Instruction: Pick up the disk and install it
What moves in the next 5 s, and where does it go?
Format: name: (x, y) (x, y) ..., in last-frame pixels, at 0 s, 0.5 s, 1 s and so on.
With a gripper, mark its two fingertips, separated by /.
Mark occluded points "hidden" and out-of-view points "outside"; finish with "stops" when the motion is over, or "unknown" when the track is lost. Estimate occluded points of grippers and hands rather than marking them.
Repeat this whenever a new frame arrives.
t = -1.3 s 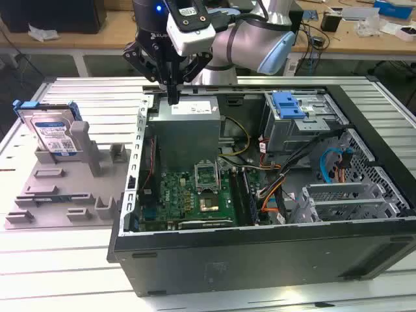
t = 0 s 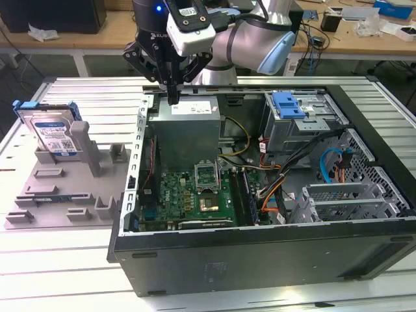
gripper: (176, 101)/(176, 101) (168, 100)/(168, 100) (151, 97)/(151, 97) (140, 95)/(140, 95) (127, 92)/(126, 92) (114, 89)/(113, 89) (101, 87)/(101, 87) (87, 86)/(86, 86) (76, 84)/(76, 84) (61, 81)/(61, 81) (51, 79)/(51, 79)

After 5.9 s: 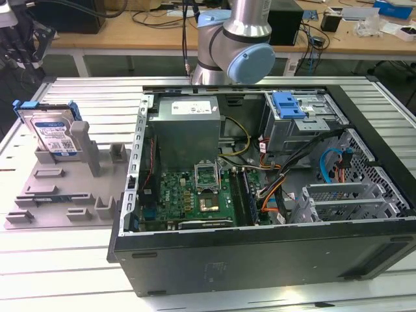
gripper: (40, 77)/(39, 77) (40, 77)/(39, 77) (40, 77)/(39, 77) (38, 77)/(38, 77) (37, 77)/(37, 77) (37, 77)/(36, 77) (41, 77)/(29, 79) (42, 77)/(26, 80) (43, 76)/(23, 81) stops

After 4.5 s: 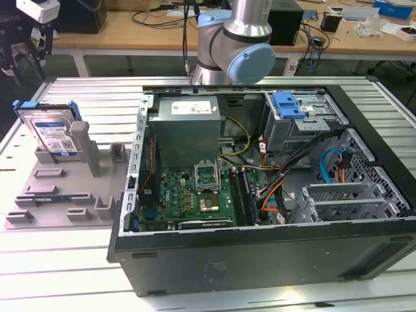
gripper: (42, 77)/(23, 83) (41, 77)/(24, 84) (41, 78)/(25, 85) (40, 78)/(26, 86) (40, 78)/(27, 87) (39, 79)/(28, 88) (39, 80)/(29, 89) (38, 81)/(30, 89) (37, 81)/(30, 90) (35, 81)/(27, 90) (32, 82)/(26, 91)

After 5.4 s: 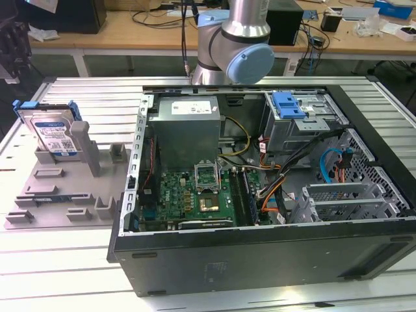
gripper: (30, 83)/(24, 92) (29, 84)/(23, 93) (29, 86)/(23, 95) (30, 88)/(24, 97) (31, 90)/(26, 99) (32, 91)/(26, 100) (33, 93)/(27, 102) (34, 94)/(28, 103) (34, 95)/(29, 105) stops

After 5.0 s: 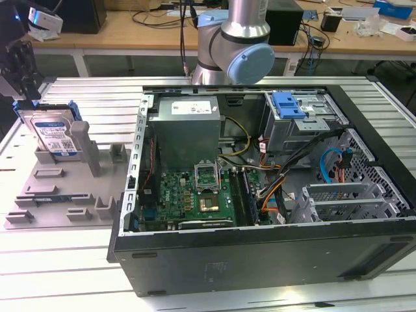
gripper: (35, 98)/(30, 107) (36, 99)/(30, 108) (36, 100)/(31, 110) (37, 102)/(31, 111) (37, 103)/(32, 112) (38, 104)/(33, 114) (39, 106)/(34, 115) (39, 107)/(34, 116) (40, 108)/(35, 118) stops

